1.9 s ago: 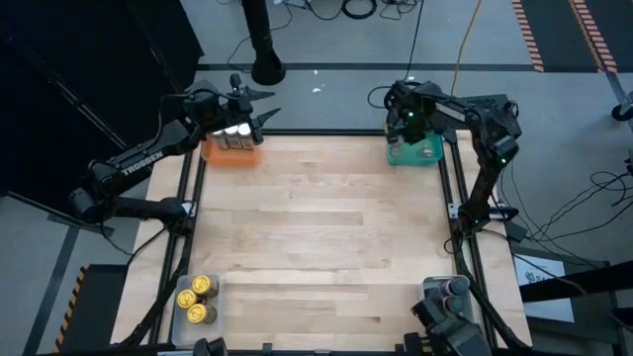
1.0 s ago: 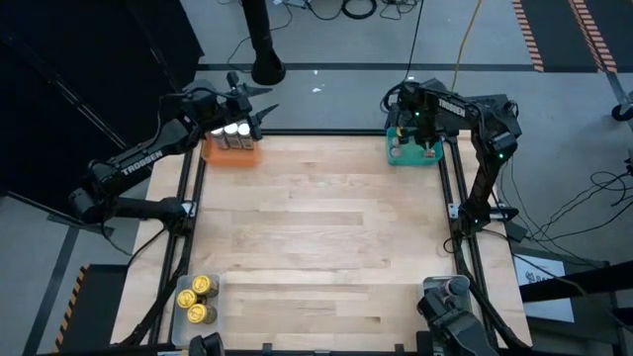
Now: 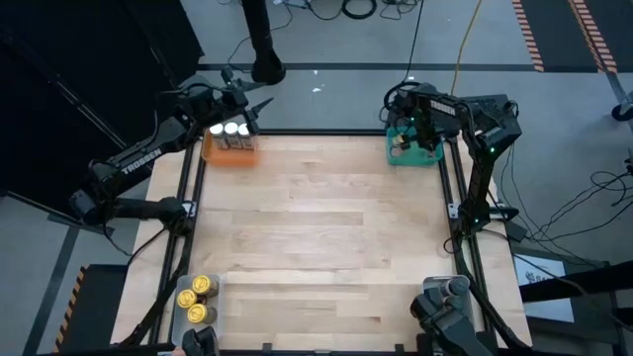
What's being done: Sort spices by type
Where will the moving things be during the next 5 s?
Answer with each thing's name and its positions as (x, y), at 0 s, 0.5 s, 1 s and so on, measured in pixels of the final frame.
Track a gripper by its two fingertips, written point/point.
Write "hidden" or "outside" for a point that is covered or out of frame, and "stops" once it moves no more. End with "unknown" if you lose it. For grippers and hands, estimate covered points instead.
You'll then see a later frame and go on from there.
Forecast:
robot's right gripper: (433, 152)/(433, 152) (392, 142)/(392, 142) (402, 142)/(402, 142) (424, 146)/(424, 146) (414, 151)/(425, 147) (414, 155)/(427, 152) (408, 149)/(422, 146) (416, 153)/(428, 147) (418, 151)/(430, 145) (426, 156)/(427, 155) (417, 150)/(418, 150)

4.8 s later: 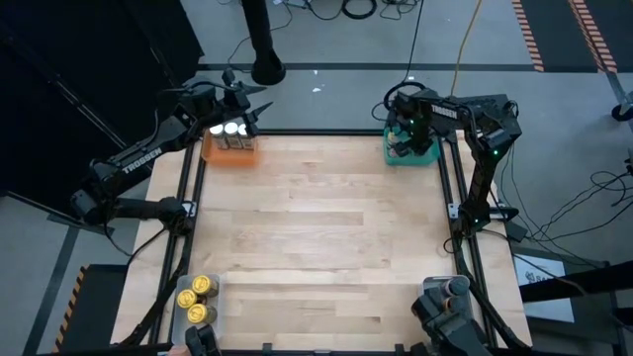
small silver-capped spice jar: hidden (411, 144) (413, 144) (414, 144) (415, 144) (416, 144) (418, 144) (420, 144) stops
robot's right gripper: (422, 156)/(422, 156) (414, 140)/(416, 140) (408, 140)/(415, 132) (415, 150)/(420, 141) (411, 147)/(421, 139) (410, 148)/(422, 142) (412, 149)/(425, 144) (417, 154)/(427, 149) (418, 139)/(419, 139) (415, 140)/(415, 140) (424, 137)/(426, 135)

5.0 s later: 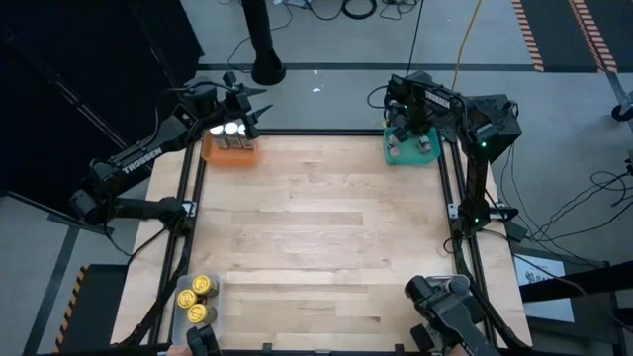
teal plastic bin: (411, 146) (411, 146) (411, 146) (411, 146) (411, 146) (411, 146) (411, 146) (411, 146) (411, 146) (406, 147) (389, 151)
small pink-labeled spice jar: (394, 152) (394, 152) (394, 152) (394, 152) (394, 152) (394, 152) (394, 152) (394, 152) (394, 152) (389, 153) (375, 161)
robot's left gripper: (266, 91)/(271, 105) (266, 92)/(271, 106) (266, 92)/(271, 106) (315, 123)/(315, 138) (361, 137)/(361, 150) (376, 145)/(376, 154) (370, 131)/(370, 132) (329, 118)/(329, 118) (293, 103)/(293, 103) (277, 98)/(278, 99) (277, 99)/(278, 99)
robot's right gripper: (423, 136)/(425, 136) (417, 140)/(427, 134) (416, 145)/(424, 141) (402, 138)/(408, 135) (407, 129)/(413, 127) (404, 128)/(411, 127) (404, 130)/(409, 129) (392, 140)/(393, 140) (392, 144)/(392, 144) (382, 142)/(382, 142) (366, 156)/(366, 156)

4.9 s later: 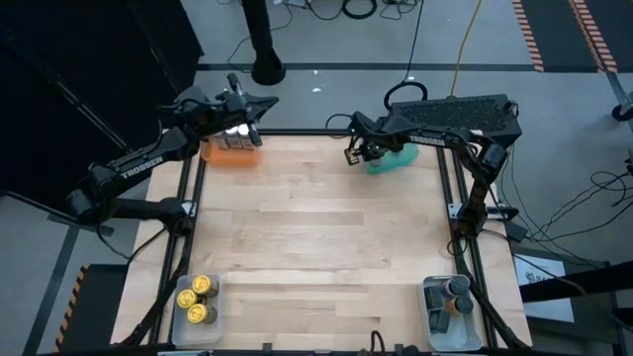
robot's left gripper: (277, 99)/(278, 99) (278, 102)/(279, 103) (279, 104)/(280, 104) (280, 105)/(280, 106) (280, 105)/(280, 106) (280, 105)/(280, 106) (294, 127)/(294, 127) (325, 160)/(324, 164) (338, 155)/(336, 173) (352, 155)/(350, 172) (354, 160)/(351, 176)
robot's right gripper: (367, 154)/(367, 154) (389, 138)/(389, 138) (380, 143)/(387, 140) (378, 153)/(387, 148) (378, 154)/(386, 148) (382, 158)/(389, 153) (388, 149)/(396, 143) (369, 178)/(375, 169) (357, 174)/(361, 165) stops

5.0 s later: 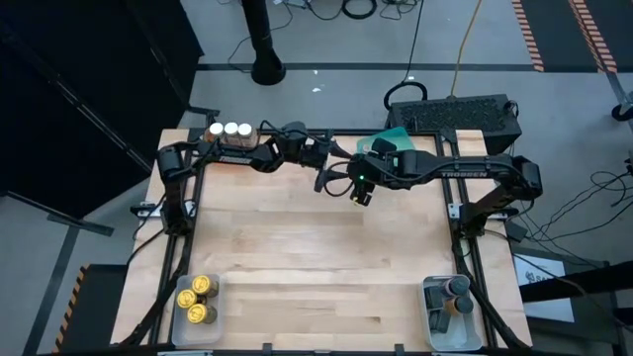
small silver-capped spice jar: hidden hidden hidden hidden (337, 143) (332, 152) (331, 153) (333, 157) (336, 158) (336, 157) hidden
robot's left gripper: (354, 160)/(351, 176) (355, 160)/(352, 178) (354, 165)/(351, 178) (351, 157)/(349, 169) (336, 137)/(333, 148) (327, 147)/(322, 160) (327, 146)/(324, 159) (329, 151)/(325, 165) (333, 151)/(329, 164) (330, 136)/(326, 154) (326, 128)/(322, 142)
robot's right gripper: (357, 174)/(361, 164) (355, 173)/(360, 164) (355, 174)/(359, 165) (351, 177)/(359, 160) (363, 165)/(376, 144) (337, 167)/(349, 145) (333, 172)/(343, 148) (334, 169)/(341, 152) (336, 165)/(340, 154) (344, 152)/(350, 143) (386, 138)/(393, 132)

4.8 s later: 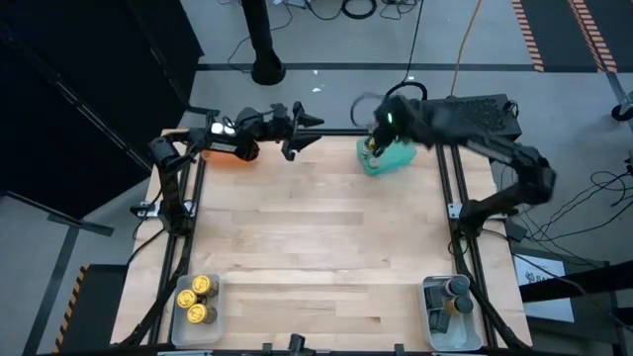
teal plastic bin: (387, 151) (387, 151) (387, 151) (387, 151) (387, 151) (387, 151) (391, 151) (399, 152) (407, 154) (411, 155) (412, 155)
small silver-capped spice jar: hidden (388, 146) (388, 147) (389, 148) (389, 148) (389, 147) (395, 147) (403, 148) (411, 151) (415, 152) hidden
small pink-labeled spice jar: (373, 162) (373, 162) (373, 162) (373, 162) (373, 162) (373, 162) (376, 160) (382, 159) (389, 161) (392, 161) hidden
small silver-capped spice jar: (366, 152) (366, 152) (366, 152) (366, 152) (367, 154) (367, 154) (371, 152) (378, 150) (386, 151) (390, 151) hidden
robot's left gripper: (324, 124)/(321, 138) (327, 132)/(322, 147) (327, 134)/(321, 149) (327, 135)/(321, 150) (318, 132)/(310, 148) (289, 129)/(279, 150) (269, 121)/(262, 143) (271, 121)/(263, 142) (272, 122)/(264, 142) stops
robot's right gripper: (374, 130)/(381, 124) (390, 145)/(396, 139) (385, 147)/(392, 140) (382, 144)/(392, 135) (345, 155)/(349, 148) (349, 144)/(349, 143) (355, 147)/(355, 147) (367, 141)/(367, 141) (377, 145)/(377, 145) (378, 143)/(378, 143) (396, 191)/(396, 191)

